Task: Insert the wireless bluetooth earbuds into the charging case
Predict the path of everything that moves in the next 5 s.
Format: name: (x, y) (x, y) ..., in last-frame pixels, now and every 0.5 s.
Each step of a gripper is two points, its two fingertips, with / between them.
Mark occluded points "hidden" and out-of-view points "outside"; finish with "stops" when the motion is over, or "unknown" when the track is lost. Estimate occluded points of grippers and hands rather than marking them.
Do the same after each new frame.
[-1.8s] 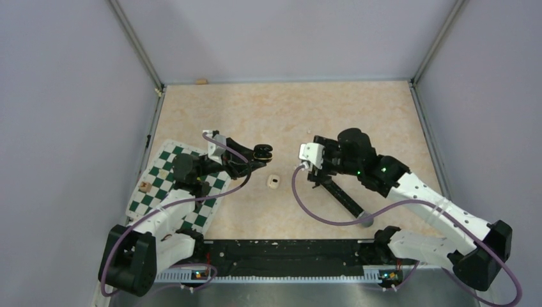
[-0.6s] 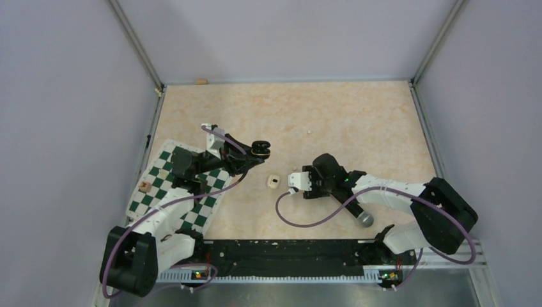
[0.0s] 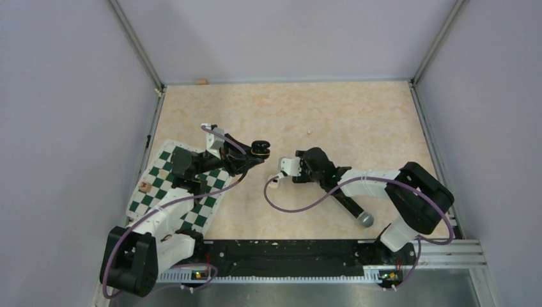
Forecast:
black earbud: hidden (315, 175) hidden hidden hidden hidden hidden (302, 130) (292, 137) (280, 145) (275, 147)
robot's left gripper: (263, 152)/(264, 158) (262, 152)/(263, 158) (262, 152)/(263, 158) (262, 151)/(263, 157) (262, 151)/(263, 157) (262, 151)/(263, 158) (262, 151)/(263, 158) (262, 153)/(264, 159) (269, 157)/(269, 163) (271, 160)/(270, 166) (270, 155)/(270, 161)
robot's right gripper: (307, 168)/(309, 153) (306, 156)/(310, 142) (310, 178)/(312, 166) (311, 181)/(311, 171) (313, 179)/(313, 170) (312, 176)/(313, 171) (308, 164)/(309, 162) (306, 132)/(307, 129) (294, 138)/(295, 135) (280, 148)/(280, 145) (275, 147)/(275, 145)

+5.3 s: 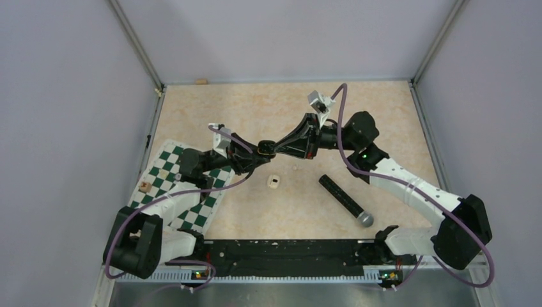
black charging case: (267, 148) (268, 150) (269, 153) (270, 153) (270, 153) (270, 153) (270, 154) (270, 155) (271, 156) stops
robot's right gripper: (274, 147)/(274, 145) (269, 148)/(269, 146) (268, 148)/(268, 146) (267, 149)/(267, 147) (267, 150)/(267, 147) (267, 152)/(267, 147) (271, 150)/(272, 139) (283, 137)/(297, 116) (283, 137)/(299, 118) (280, 147)/(293, 128) (281, 154)/(289, 133)

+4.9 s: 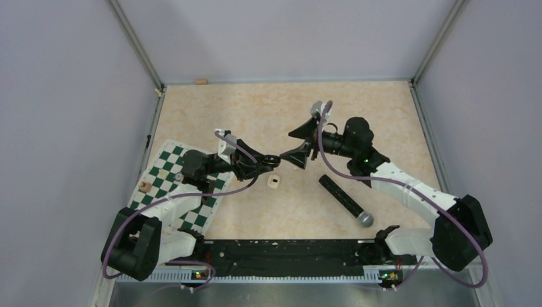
black charging case: (271, 160) (272, 161) (272, 161) (272, 159) (265, 126) (255, 127) (261, 138) (269, 146) stops
robot's left gripper: (273, 161)/(273, 167) (274, 161)/(274, 168) (274, 161)/(274, 168) (274, 160)/(274, 166) (263, 129)/(266, 133) (253, 130)/(257, 133) (260, 143)/(264, 144) (270, 150)/(274, 150) (272, 152)/(276, 152) (272, 152)/(278, 151) (269, 149)/(283, 148)
robot's right gripper: (280, 153)/(289, 133) (315, 164)/(308, 132) (315, 166)/(307, 135) (328, 98)/(354, 98) (341, 99)/(368, 101) (345, 100)/(371, 102) stops

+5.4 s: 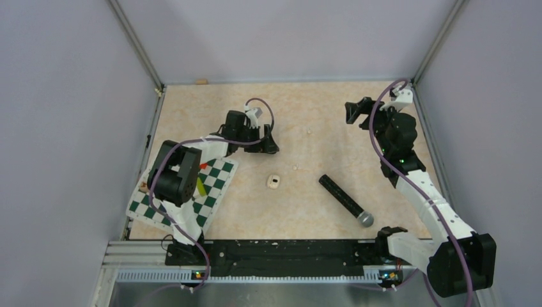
robot's left gripper: (263, 149)/(279, 149) (263, 139)/(278, 145) (276, 151)/(285, 170) (272, 170)/(280, 188) (269, 172)/(278, 190) (272, 179)/(280, 197) (279, 183)/(286, 201) (286, 192)/(289, 209) (287, 191)/(290, 209) (277, 181)/(283, 201) (274, 187)/(280, 206)

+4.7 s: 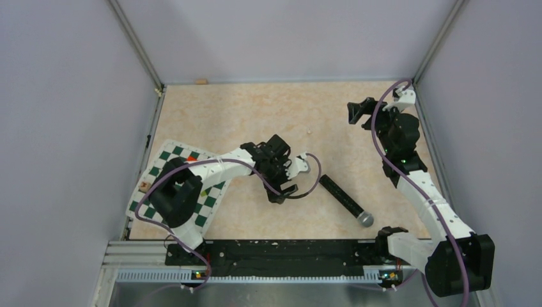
cream charging case: hidden (275, 189) (265, 192) (258, 196) (258, 198) (258, 198) (258, 195) (264, 194) (264, 194) (264, 194) hidden
robot's left gripper: (276, 183)/(282, 203) (276, 187)/(281, 203) (281, 183)/(283, 189) (273, 176)/(277, 194) (246, 170)/(254, 188) (247, 183)/(253, 203) (245, 178)/(252, 199) (249, 168)/(258, 189) (244, 157)/(256, 177) (255, 181)/(263, 199) (258, 188)/(265, 205)

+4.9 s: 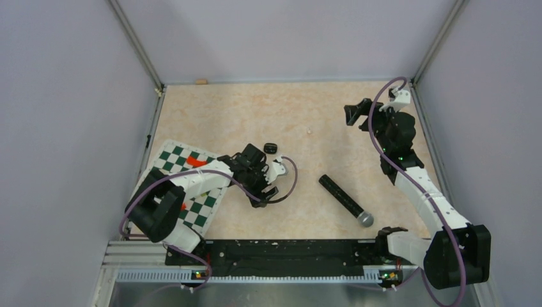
robot's left gripper: (258, 189)/(265, 206) (259, 188)/(266, 203) (262, 188)/(267, 200) (265, 172)/(269, 185) (280, 146)/(284, 161) (284, 151)/(287, 166) (282, 154)/(286, 169) (282, 152)/(286, 167) (281, 151)/(285, 166) (280, 148)/(286, 173) (279, 150)/(279, 173)
robot's right gripper: (347, 106)/(369, 108) (348, 105)/(370, 108) (348, 105)/(370, 108) (332, 114)/(348, 111) (305, 143)/(313, 131) (292, 151)/(295, 144) (285, 159)/(287, 154) (285, 159)/(287, 155) (284, 157)/(284, 157) (283, 158)/(283, 157) (293, 153)/(293, 151)

